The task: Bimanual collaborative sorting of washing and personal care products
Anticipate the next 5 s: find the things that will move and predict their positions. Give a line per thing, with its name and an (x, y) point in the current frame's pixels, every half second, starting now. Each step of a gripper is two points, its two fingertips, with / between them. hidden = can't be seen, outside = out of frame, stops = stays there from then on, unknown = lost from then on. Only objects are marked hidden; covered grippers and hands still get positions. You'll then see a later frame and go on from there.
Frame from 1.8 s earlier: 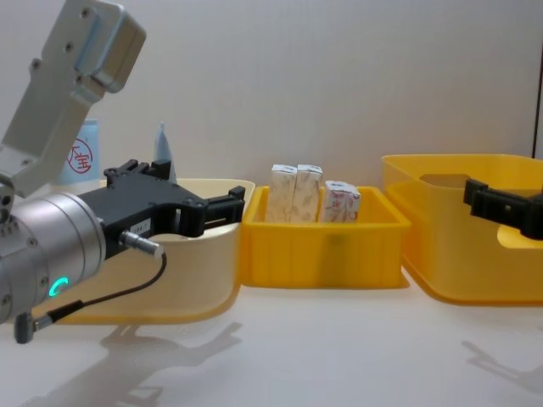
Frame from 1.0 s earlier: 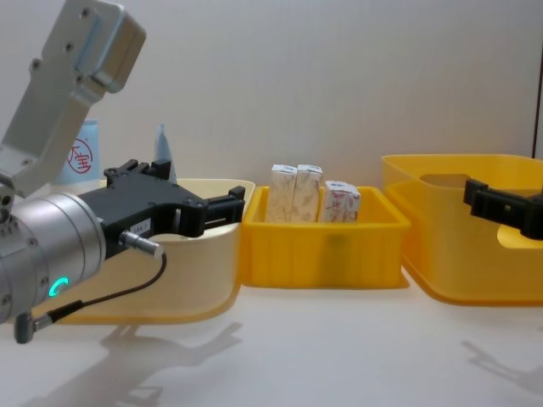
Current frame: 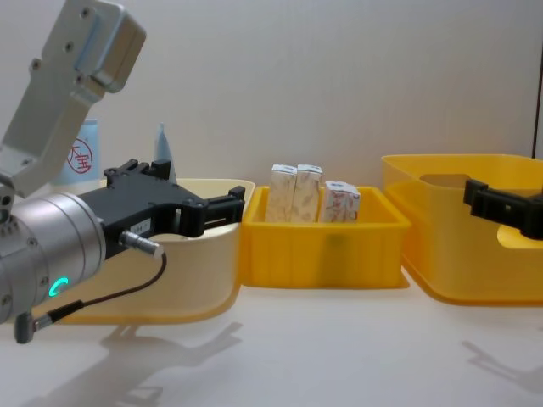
right gripper: (468, 193)/(541, 191) (450, 146)/(529, 141) (398, 124)/(472, 120) (352, 111)/(420, 108) (331, 138)/(398, 134) (319, 162)/(386, 159) (311, 178)/(378, 174) (309, 187)/(376, 182) (307, 193)/(373, 189) (310, 194)/(365, 190) (320, 193)/(349, 191)

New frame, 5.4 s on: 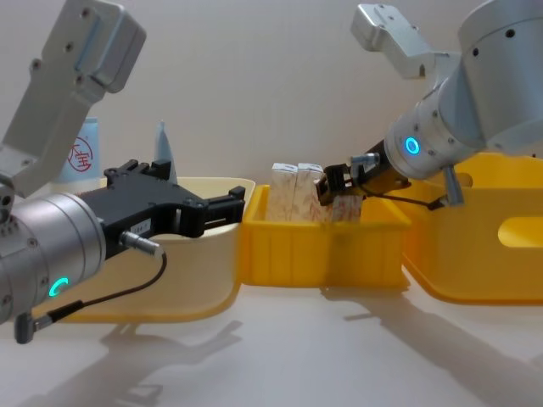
red-patterned tissue pack: (336, 226) (333, 199) (331, 137) (363, 78) (435, 49) (507, 19) (508, 110) (502, 212) (505, 237) (507, 253) (507, 253)
left gripper: (165, 170)/(240, 203) (165, 170)/(240, 203) (165, 170)/(240, 203) (165, 170)/(240, 203) (165, 170)/(240, 203) (165, 170)/(240, 203) (165, 170)/(240, 203) (165, 170)/(240, 203) (162, 168)/(237, 200) (159, 167)/(232, 196) (147, 166)/(219, 190)
right gripper: (321, 193)/(349, 191) (320, 167)/(347, 164) (320, 106)/(347, 104) (323, 61)/(350, 58) outside outside (502, 42)/(540, 43) (490, 95)/(541, 97) (482, 99)/(541, 100) (477, 90)/(541, 91) (475, 70)/(541, 70)

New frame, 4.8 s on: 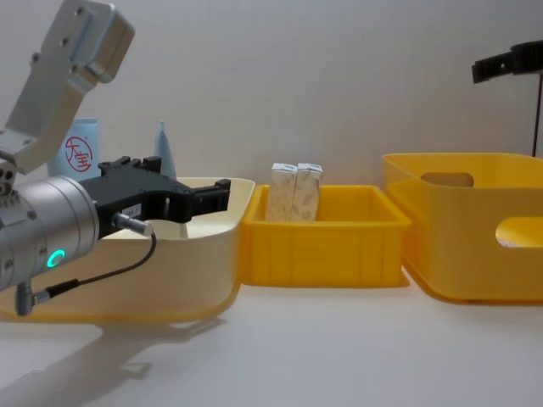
left gripper: (154, 167)/(226, 193) (137, 164)/(208, 186) (136, 169)/(203, 188) (131, 171)/(195, 189) (133, 172)/(195, 188) (146, 171)/(194, 184) (156, 174)/(186, 180) (161, 175)/(182, 179) (161, 175)/(182, 179) (161, 175)/(182, 179) (162, 168)/(184, 172)
right gripper: (475, 73)/(541, 74) (474, 64)/(541, 65) stops

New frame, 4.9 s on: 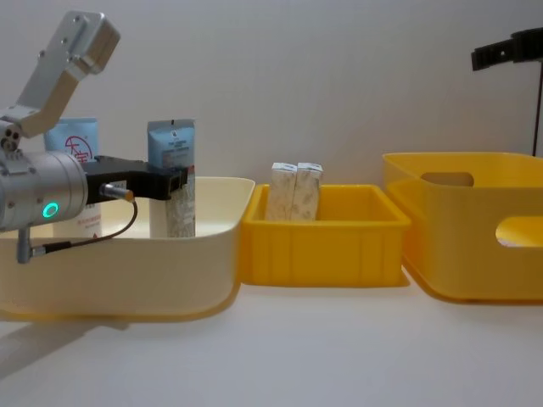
blue and white cleanser tube: (172, 196) (178, 164) (198, 93) (221, 28) (246, 8) (263, 5) (273, 5) (276, 6) stops
left gripper: (161, 175)/(182, 179) (167, 142)/(189, 146) (185, 58)/(206, 61) (200, 0)/(221, 0) outside outside outside outside outside outside outside
right gripper: (474, 60)/(541, 61) (474, 60)/(541, 61) (455, 66)/(520, 59) (426, 69)/(488, 57) (389, 69)/(447, 53) (364, 55)/(417, 32) (322, 42)/(371, 15) (284, 26)/(331, 4) (263, 11)/(308, 0) (247, 2)/(291, 0) (247, 0)/(281, 0)

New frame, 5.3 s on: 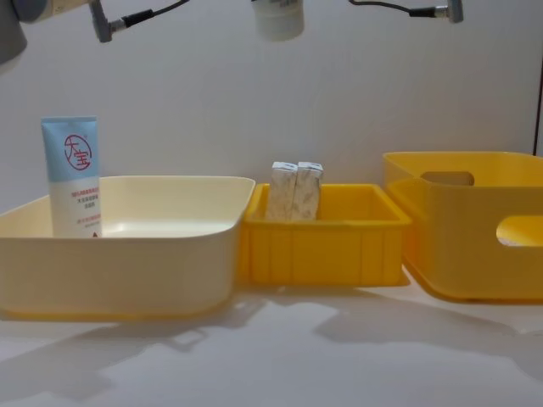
blue and white cleanser tube: (278, 8) (277, 8) (275, 8) (276, 8) (277, 8) (334, 8) (405, 7) (475, 7) (510, 13) (519, 49) (498, 119)
right gripper: (253, 0)/(277, 0) outside outside outside outside outside outside outside (481, 24)/(505, 15) (491, 80)/(515, 74) (487, 109)/(521, 106)

